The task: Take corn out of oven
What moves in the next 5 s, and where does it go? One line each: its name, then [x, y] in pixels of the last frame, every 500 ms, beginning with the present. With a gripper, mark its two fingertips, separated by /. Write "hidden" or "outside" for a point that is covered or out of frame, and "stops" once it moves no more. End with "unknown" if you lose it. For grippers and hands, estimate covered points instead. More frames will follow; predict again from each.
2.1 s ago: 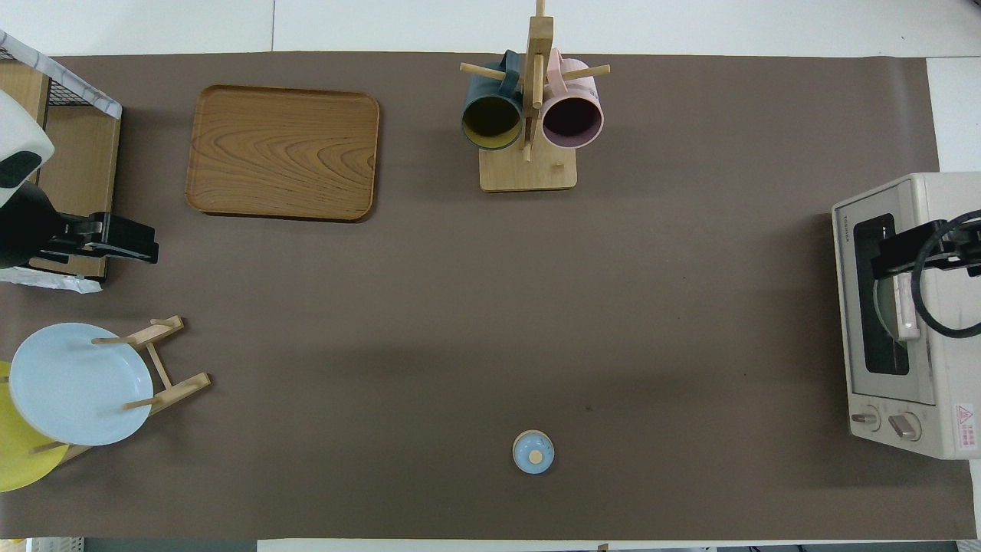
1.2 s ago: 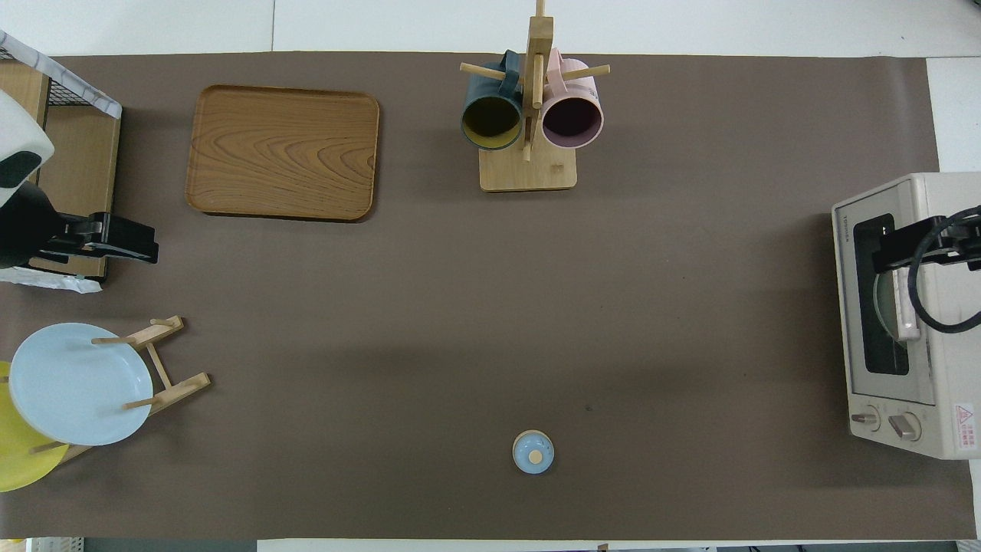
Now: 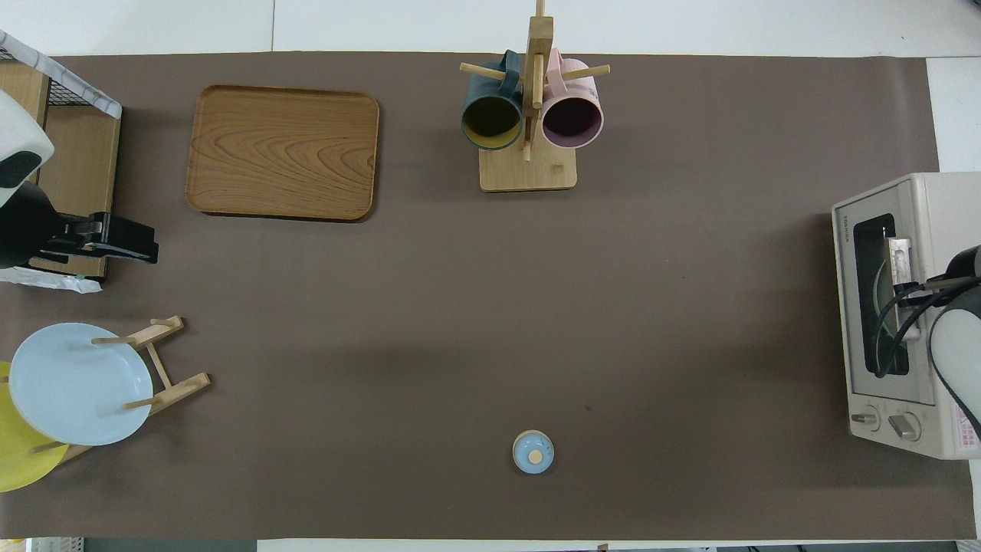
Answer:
toaster oven door: [884, 293] [884, 293] [871, 293] [851, 294] [824, 296] [804, 297] [795, 299] stops
robot's right gripper: [917, 296]/[917, 296] [916, 296]/[916, 296] [881, 295]/[881, 295] [848, 293]/[847, 293] [792, 290]/[792, 290] [756, 288]/[756, 288] [737, 288]/[736, 288] [731, 282]/[730, 281] [739, 271]/[734, 270] [808, 282]/[779, 281] [831, 297]/[802, 296]

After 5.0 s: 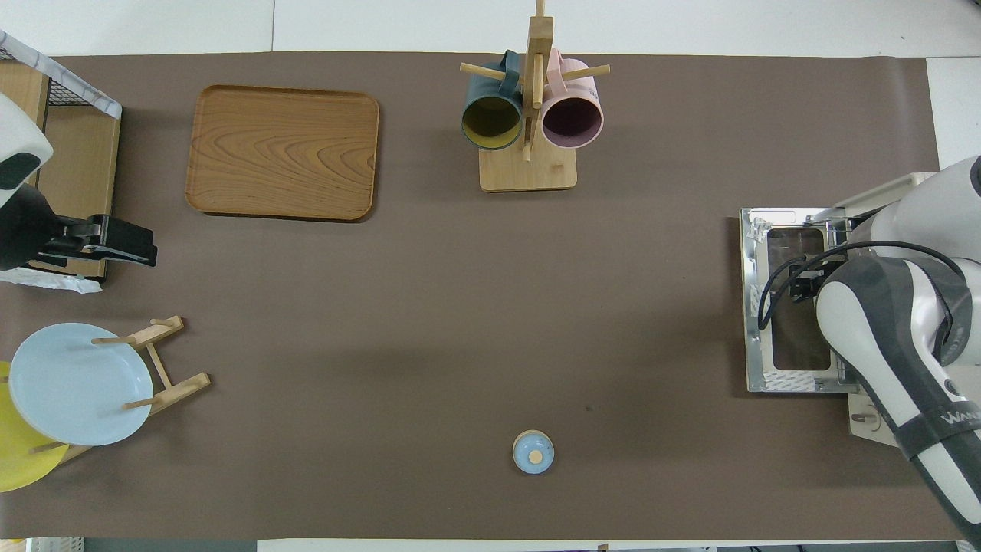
light green plate: hidden [874, 293] [876, 300] [858, 294] hidden hidden [629, 336] [551, 329] [524, 321] stops
yellow corn cob: hidden hidden hidden hidden hidden hidden [639, 340] [563, 333] [531, 323] [521, 319] [521, 319]
robot's left gripper: [146, 254]/[62, 255] [146, 254]/[62, 255] [146, 254]/[62, 255] [146, 254]/[62, 255] [146, 254]/[62, 255] [146, 254]/[63, 255] [146, 253]/[63, 256] [146, 253]/[63, 256] [146, 253]/[63, 256] [151, 250]/[68, 253] [253, 266]/[179, 260]
robot's right gripper: [831, 297]/[802, 296] [824, 307]/[796, 306] [823, 309]/[820, 309] [807, 308]/[805, 309] [742, 314]/[740, 314] [633, 345]/[631, 345] [542, 341]/[540, 341] [483, 318]/[481, 318] [476, 322]/[458, 321] [504, 280]/[468, 275] [664, 272]/[616, 269]

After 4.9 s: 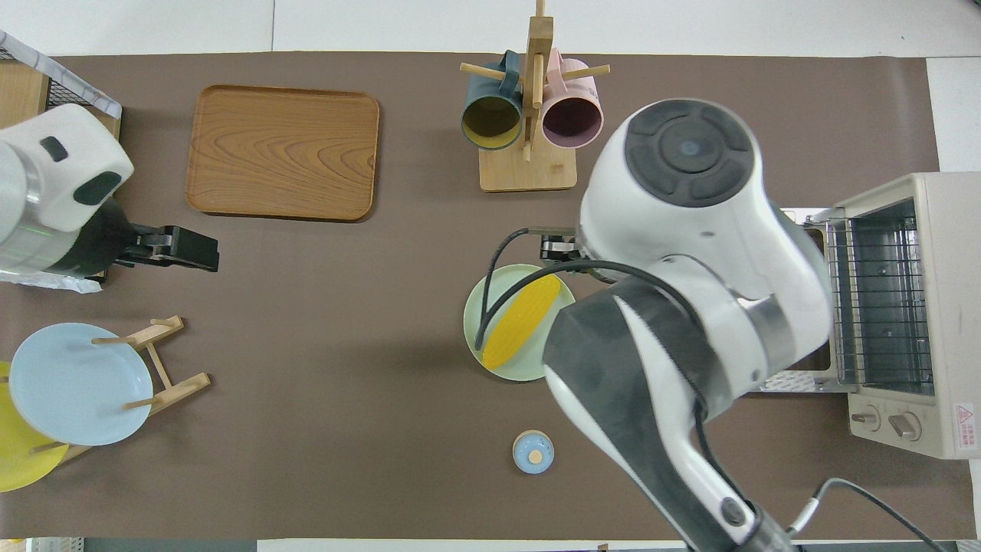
yellow corn cob: [521, 319] [521, 319] [521, 319] [521, 319] [521, 319] [521, 319] [521, 319] [525, 318] [485, 299] [398, 252] [325, 191]
robot's left gripper: [208, 258]/[130, 255] [369, 304]/[303, 286] [467, 336]/[413, 307] [517, 326]/[466, 298] [539, 310]/[491, 281] [538, 325]/[493, 295] [548, 337]/[503, 309] [539, 329]/[511, 315] [518, 310]/[487, 298] [428, 249]/[394, 247] [332, 195]/[299, 197]
robot's right gripper: [618, 272]/[574, 268] [795, 270]/[713, 265] [872, 263]/[789, 257] [899, 263]/[815, 265] [935, 264]/[850, 267] [941, 258]/[857, 259] [941, 260]/[856, 261] [939, 260]/[855, 262] [935, 261]/[851, 263] [933, 261]/[849, 263] [924, 264]/[841, 268]

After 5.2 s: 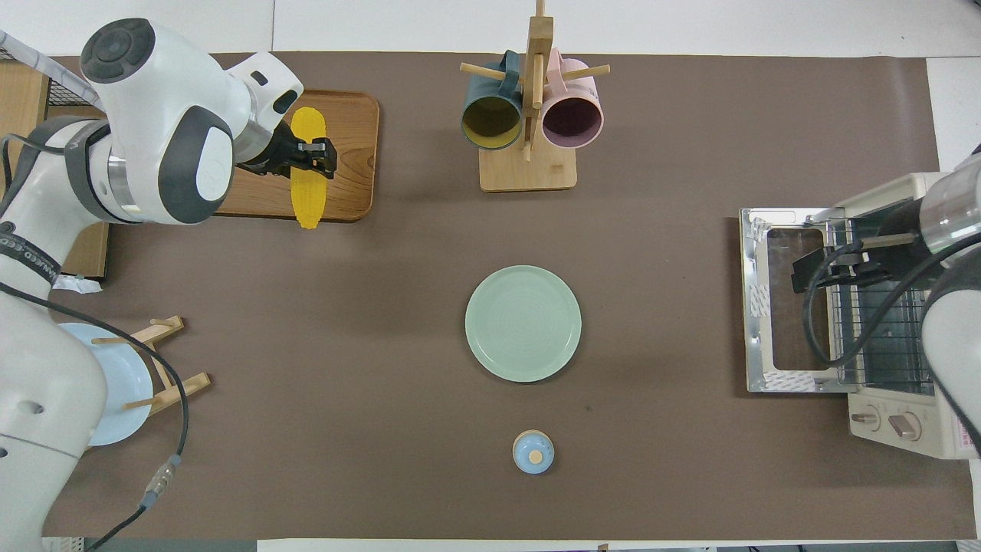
toaster oven door: [794, 299] [794, 299] [794, 299] [794, 299] [794, 299] [794, 299] [806, 297] [854, 294] [883, 293] stops
yellow corn cob: [308, 167] [306, 144] stops
robot's left gripper: [327, 171]/[295, 173] [319, 144]/[289, 147] [328, 145]/[299, 148] [328, 149]/[298, 151] [332, 149]/[283, 151] [295, 144]/[239, 147] [200, 155]/[130, 158] [143, 208]/[58, 212] [143, 271]/[57, 274] [139, 251]/[54, 255] [147, 251]/[62, 254]
robot's right gripper: [867, 273]/[802, 279] [744, 317]/[741, 317] [712, 324]/[712, 324] [723, 342]/[723, 342] [732, 352]/[732, 352] [741, 352]/[741, 352] [757, 347]/[756, 347] [859, 325]/[858, 325] [917, 325]/[917, 325] [910, 314]/[891, 318] [957, 297]/[874, 313]

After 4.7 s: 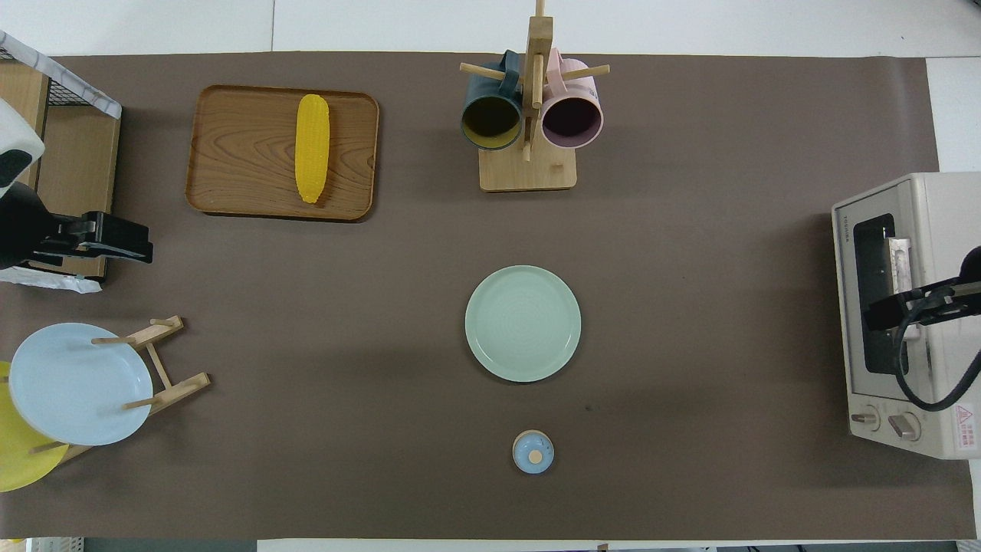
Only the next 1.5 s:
robot's right gripper: [926, 308]/[877, 318] [947, 291]/[864, 304] [942, 270]/[857, 278] [952, 272]/[866, 281]

